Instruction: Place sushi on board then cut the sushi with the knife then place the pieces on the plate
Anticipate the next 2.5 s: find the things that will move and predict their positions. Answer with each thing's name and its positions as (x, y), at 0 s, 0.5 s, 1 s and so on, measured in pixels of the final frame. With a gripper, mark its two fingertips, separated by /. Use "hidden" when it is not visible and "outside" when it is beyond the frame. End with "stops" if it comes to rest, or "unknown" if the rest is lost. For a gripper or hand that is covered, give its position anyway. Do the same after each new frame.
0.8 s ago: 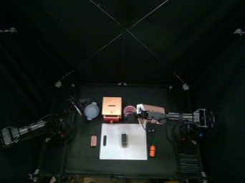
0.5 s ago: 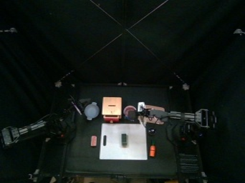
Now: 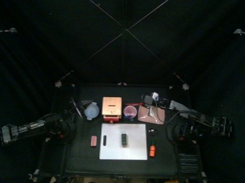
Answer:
red plastic knife: (135, 104) (129, 113) (123, 122) (121, 121) stops
robot's left gripper: (91, 101)/(91, 101) (100, 112)/(100, 122) (106, 114)/(106, 124) (107, 119)/(106, 127) stops
robot's right gripper: (142, 105)/(142, 104) (137, 114)/(137, 113) (131, 122)/(131, 121) (129, 122)/(129, 120) stops

